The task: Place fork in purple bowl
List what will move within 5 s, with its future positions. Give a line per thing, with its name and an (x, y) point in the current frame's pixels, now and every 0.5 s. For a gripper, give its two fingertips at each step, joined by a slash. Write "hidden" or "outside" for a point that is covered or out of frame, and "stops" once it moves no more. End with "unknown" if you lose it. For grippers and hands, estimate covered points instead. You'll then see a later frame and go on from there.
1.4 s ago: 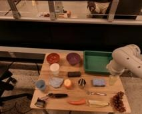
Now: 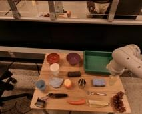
robot's right gripper: (111, 83)/(107, 67) (111, 83)/(107, 67) (111, 83)/(107, 67) (111, 83)/(107, 67) (111, 84)/(107, 67) (110, 90)/(105, 73) (105, 94)/(100, 77) (102, 98)/(95, 81) (99, 101)/(92, 84) (97, 99)/(91, 82) (98, 98)/(92, 81)

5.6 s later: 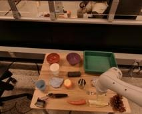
silver metal fork: (97, 94) (97, 94) (97, 94) (97, 94) (97, 94) (97, 94) (97, 94) (97, 94) (96, 93) (95, 91) (93, 88)
robot's right gripper: (98, 99)/(92, 82) (98, 98)/(92, 82) (98, 98)/(93, 82) (99, 98)/(94, 82) (99, 98)/(95, 83) (99, 97)/(95, 85) (99, 98)/(95, 85) (99, 98)/(94, 86) (97, 94)/(95, 88) (96, 91)/(96, 90) (97, 91)/(97, 90)

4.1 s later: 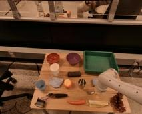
silver metal fork: (96, 92) (95, 90) (93, 88) (91, 85) (90, 83) (88, 81) (87, 79) (85, 76) (84, 74) (83, 72) (82, 70)
robot's right gripper: (97, 93)/(95, 89) (96, 91)/(96, 90) (97, 91)/(97, 90) (98, 88)/(97, 87) (96, 86)/(96, 85) (92, 83)/(92, 82) (88, 81)/(88, 80) (86, 77)/(85, 76) (83, 73)/(83, 72) (82, 70)/(82, 69) (80, 67)/(80, 66)

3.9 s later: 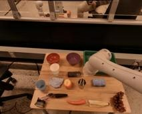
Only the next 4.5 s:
silver metal fork: (84, 74) (83, 72) (82, 71) (82, 69) (81, 67) (81, 65) (80, 63) (79, 61) (79, 60) (78, 58)
robot's right gripper: (84, 74)/(84, 73) (82, 71)/(82, 70) (81, 68)/(81, 67) (80, 65)/(80, 64) (80, 63)/(79, 62) (80, 62)/(80, 61) (81, 61)/(80, 61) (82, 62)/(81, 61) (83, 61)/(82, 61) (79, 56)/(79, 56)

